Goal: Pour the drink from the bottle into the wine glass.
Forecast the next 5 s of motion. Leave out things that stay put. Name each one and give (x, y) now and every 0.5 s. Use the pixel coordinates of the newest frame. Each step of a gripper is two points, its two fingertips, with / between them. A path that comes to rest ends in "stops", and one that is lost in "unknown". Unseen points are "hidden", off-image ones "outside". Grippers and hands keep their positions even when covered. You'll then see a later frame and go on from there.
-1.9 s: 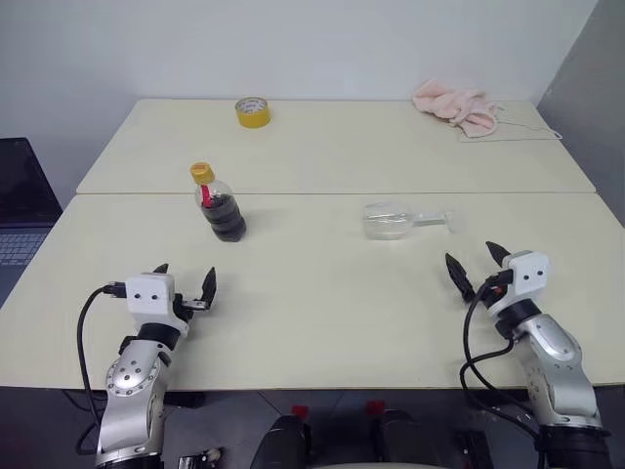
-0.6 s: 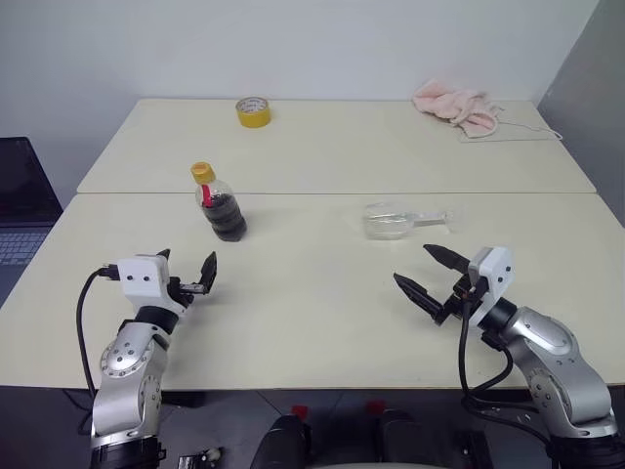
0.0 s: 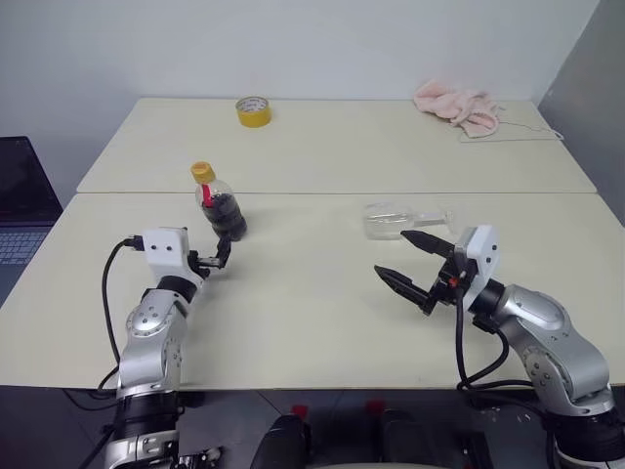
plastic bottle of dark drink: (220, 207) (220, 207) (220, 207) (225, 207) (237, 213) (265, 228) (280, 232) (281, 232) (279, 232) (264, 236) (273, 241)
yellow bottle cap: (202, 173) (202, 173) (202, 173) (212, 174) (224, 180) (257, 194) (276, 199) (278, 199) (276, 198) (257, 204) (270, 210)
left gripper: (185, 228)/(228, 232) (195, 216)/(239, 220) (205, 205)/(247, 208) (210, 203)/(245, 205) (228, 207)/(260, 213) (255, 221)/(286, 230) (270, 225)/(300, 236) (272, 225)/(302, 236) (270, 226)/(299, 235) (253, 230)/(281, 239) (264, 234)/(292, 244)
right gripper: (374, 266)/(400, 233) (365, 262)/(390, 227) (358, 259)/(383, 224) (355, 260)/(381, 224) (352, 239)/(379, 203) (293, 223)/(324, 184) (266, 207)/(299, 175) (263, 202)/(287, 181) (263, 202)/(276, 187) (249, 213)/(250, 191) (264, 224)/(264, 191)

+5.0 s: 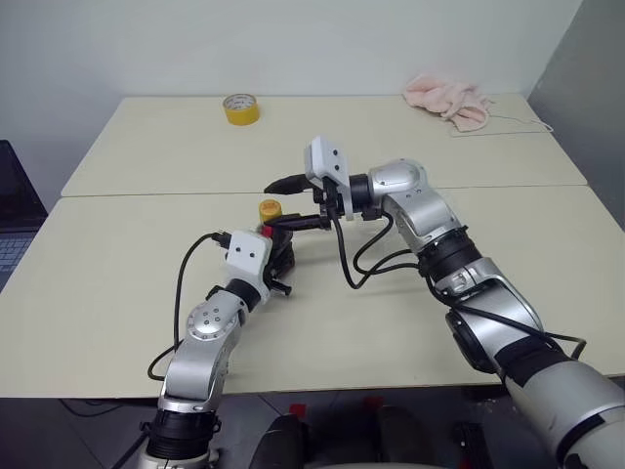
right gripper: (264, 224)/(264, 191) (262, 219)/(280, 188) (257, 214)/(287, 186) (257, 212)/(282, 188) (258, 213)/(270, 193) (256, 211)/(267, 188) (254, 206)/(274, 178) (252, 200)/(281, 167) (252, 200)/(283, 168) (257, 202)/(288, 170) (263, 204)/(294, 170)

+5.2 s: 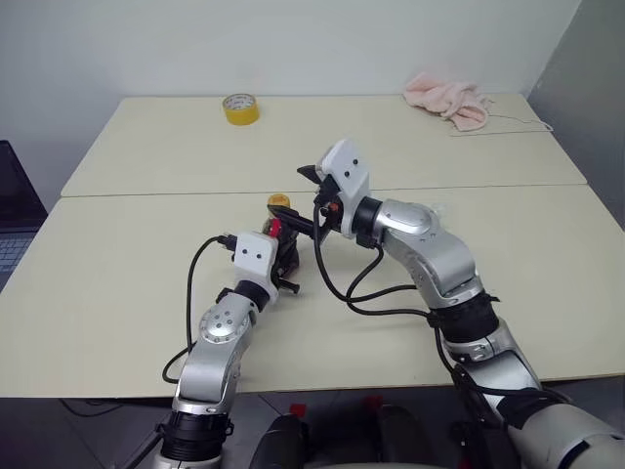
right gripper: (267, 205)/(297, 170) (311, 205)/(341, 174) (273, 223)/(300, 185) (261, 207)/(291, 174) (263, 203)/(294, 172) (301, 204)/(331, 173) (271, 214)/(301, 179) (261, 201)/(293, 168) (273, 205)/(304, 172) (273, 210)/(304, 181) (253, 210)/(283, 186)

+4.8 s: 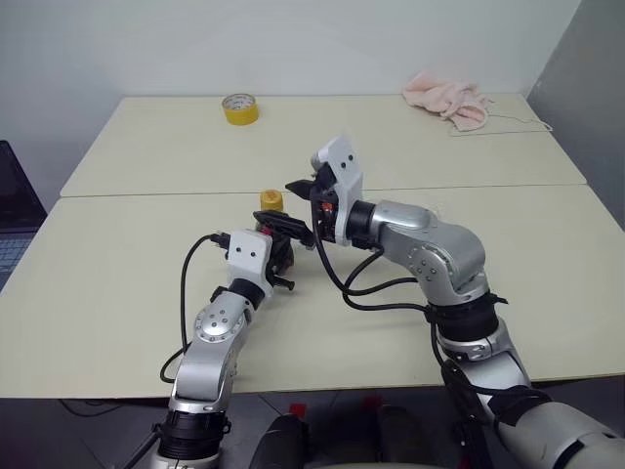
plastic bottle of dark drink: (274, 234) (273, 234) (271, 228) (272, 229) (274, 231) (274, 233) (271, 231) (269, 228) (255, 217) (230, 204) (225, 206)
yellow bottle cap: (271, 200) (270, 199) (267, 192) (268, 193) (266, 190) (332, 185) (393, 225) (448, 275) (447, 287) hidden hidden
left gripper: (263, 231)/(291, 240) (263, 231)/(291, 240) (260, 225)/(288, 234) (261, 226)/(289, 235) (263, 227)/(291, 237) (263, 228)/(291, 238) (260, 226)/(289, 235) (257, 222)/(286, 231) (242, 212)/(272, 220) (215, 201)/(247, 205) (208, 202)/(239, 206)
right gripper: (253, 213)/(285, 186) (254, 206)/(279, 186) (254, 197)/(270, 183) (256, 197)/(272, 184) (254, 193)/(271, 181) (319, 191)/(335, 174) (374, 233)/(396, 214) (422, 284)/(453, 266) (396, 278)/(425, 249) (326, 253)/(352, 215) (308, 255)/(335, 217)

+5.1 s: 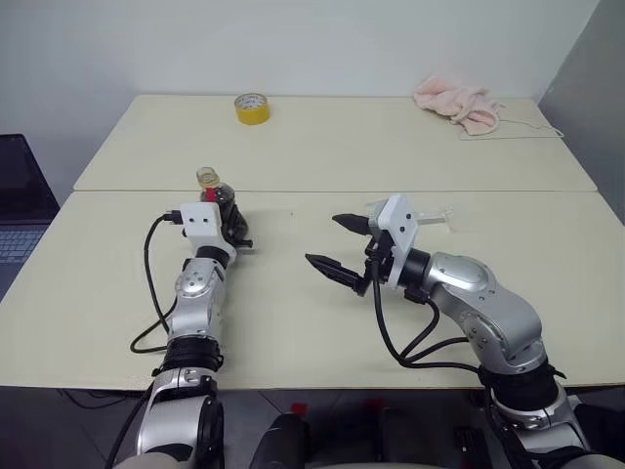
clear wine glass: (403, 219) (403, 219) (403, 219) (405, 219) (402, 219) (400, 217) (397, 216) (400, 191) (352, 191) (316, 231) (310, 235)
left gripper: (207, 202)/(237, 206) (198, 208)/(244, 210) (186, 237)/(231, 238) (250, 237)/(287, 259) (292, 226)/(321, 257) (300, 227)/(327, 258) (307, 228)/(334, 258) (297, 238)/(325, 266) (271, 257)/(299, 287) (262, 258)/(290, 289) (261, 258)/(290, 288)
right gripper: (305, 255)/(332, 218) (307, 256)/(333, 218) (326, 272)/(352, 233) (378, 271)/(403, 236) (420, 235)/(440, 201) (422, 225)/(433, 202) (424, 215)/(427, 203) (424, 196)/(429, 184) (347, 222)/(360, 218) (309, 256)/(322, 250) (298, 267)/(316, 247)

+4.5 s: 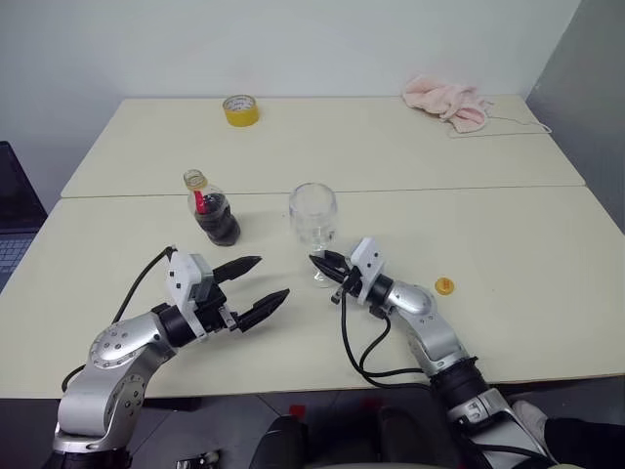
plastic bottle of dark drink: (213, 210) (213, 210) (213, 210) (216, 209) (220, 208) (223, 207) (223, 207) (224, 207) (225, 207) (230, 208) (243, 191)
clear wine glass: (316, 231) (310, 235) (304, 240) (305, 241) stops
left gripper: (262, 258)/(290, 289) (261, 258)/(290, 288) (261, 257)/(289, 287) (250, 251)/(281, 279) (232, 244)/(268, 268) (209, 233)/(250, 251) (196, 224)/(238, 237) (205, 214)/(246, 224) (212, 205)/(253, 213) (216, 203)/(246, 210) (231, 187)/(262, 198)
right gripper: (309, 256)/(322, 250) (298, 267)/(316, 247) (286, 277)/(309, 245) (311, 278)/(333, 241) (357, 278)/(378, 236) (390, 270)/(409, 220) (382, 268)/(396, 212) (377, 262)/(392, 207) (370, 260)/(386, 203) (369, 256)/(385, 200) (367, 262)/(383, 206)

